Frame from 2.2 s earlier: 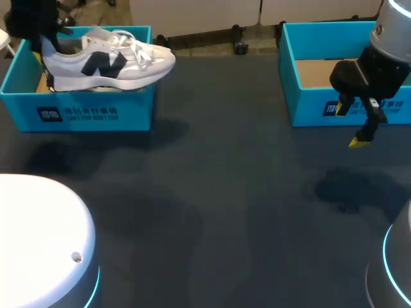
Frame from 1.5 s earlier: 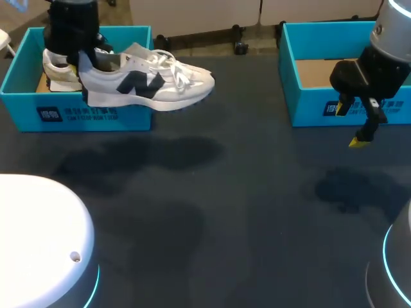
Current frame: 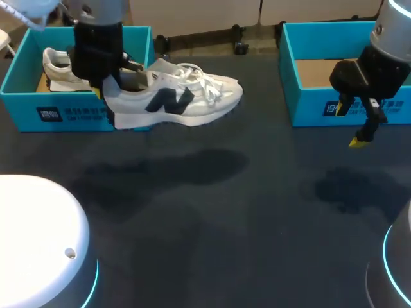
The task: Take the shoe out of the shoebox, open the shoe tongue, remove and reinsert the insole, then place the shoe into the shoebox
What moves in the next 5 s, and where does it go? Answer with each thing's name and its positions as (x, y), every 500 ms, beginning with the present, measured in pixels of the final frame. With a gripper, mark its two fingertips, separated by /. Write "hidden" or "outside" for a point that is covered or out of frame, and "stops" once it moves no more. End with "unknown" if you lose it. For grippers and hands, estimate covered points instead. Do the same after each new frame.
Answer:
white sneaker with black logo: (171, 96) (199, 115) (226, 135) (229, 136) (232, 144) (235, 161) (236, 177) (234, 188) stops
black insole: hidden hidden hidden hidden hidden hidden (236, 182) (234, 193) stops
robot's left gripper: (110, 99)/(103, 97) (138, 119)/(131, 117) (162, 136)/(154, 134) (165, 137)/(158, 135) (170, 146)/(163, 144) (179, 162)/(172, 161) (180, 176)/(174, 174) (177, 186)/(171, 184) (179, 189)/(169, 186) (193, 184)/(161, 177) (191, 173)/(156, 170)

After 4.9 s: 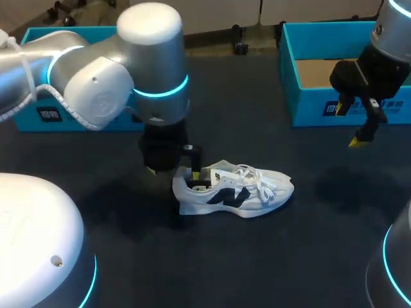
robot's left gripper: (192, 175)/(158, 172) (184, 162)/(150, 166) (174, 151)/(141, 160) (170, 151)/(139, 170) (161, 159)/(137, 185) (147, 158)/(127, 187) (147, 158)/(130, 188) (150, 155)/(143, 184) (154, 165)/(152, 195) (160, 170)/(158, 199) (174, 174)/(172, 202)

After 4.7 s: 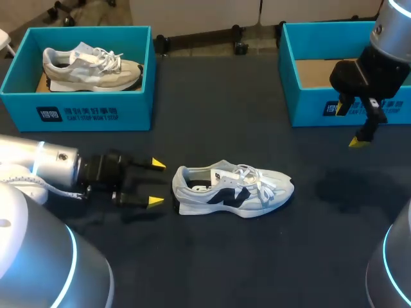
robot's left gripper: (165, 170)/(163, 199) (178, 175)/(176, 203) (187, 178)/(186, 207) (197, 180)/(196, 208) (199, 182)/(198, 205) stops
robot's right gripper: (353, 146)/(341, 118) (353, 146)/(341, 118) (353, 146)/(341, 118) (353, 146)/(341, 118) (353, 146)/(341, 118) (353, 146)/(341, 118) (340, 139)/(332, 111) (296, 133)/(308, 108) (267, 141)/(292, 119) (253, 140)/(282, 119) (245, 140)/(282, 129)

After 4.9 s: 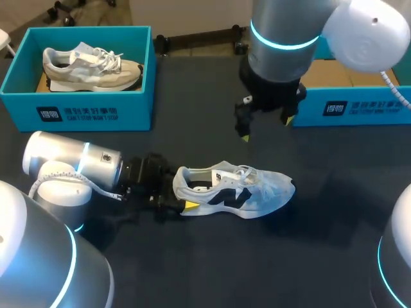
robot's right gripper: (247, 139)/(282, 125) (234, 138)/(274, 136) (216, 149)/(254, 151) (204, 162)/(241, 164) (203, 175)/(239, 174) (205, 181)/(239, 177) (208, 186)/(241, 180) (221, 188)/(252, 180) (235, 182)/(258, 175) (252, 173)/(262, 170) (271, 170)/(272, 170)

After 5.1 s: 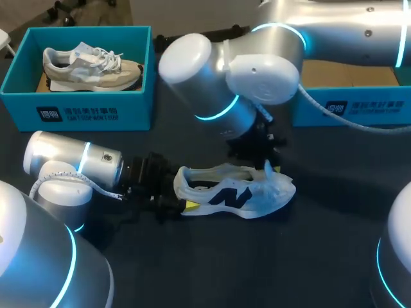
robot's right gripper: (272, 172)/(278, 171) (275, 180)/(298, 178) (282, 181)/(316, 177) (284, 189)/(318, 186) (271, 171)/(306, 163) (250, 150)/(281, 130) (222, 146)/(244, 116) (209, 155)/(219, 134) (205, 166)/(205, 166) (205, 173)/(205, 173) (209, 175)/(209, 175)

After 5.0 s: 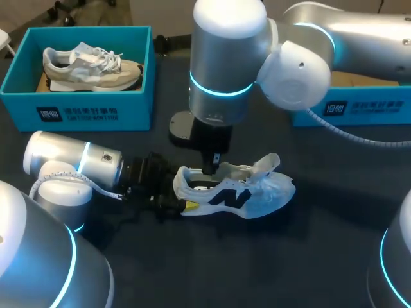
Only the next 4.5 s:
robot's right gripper: (209, 175)/(209, 175) (211, 179)/(211, 179) (214, 178)/(214, 178) (215, 184)/(215, 184) (218, 190)/(217, 179) (216, 196)/(216, 185) (215, 197)/(215, 194) (216, 200)/(216, 198) (217, 196)/(217, 194) (223, 188)/(223, 187)

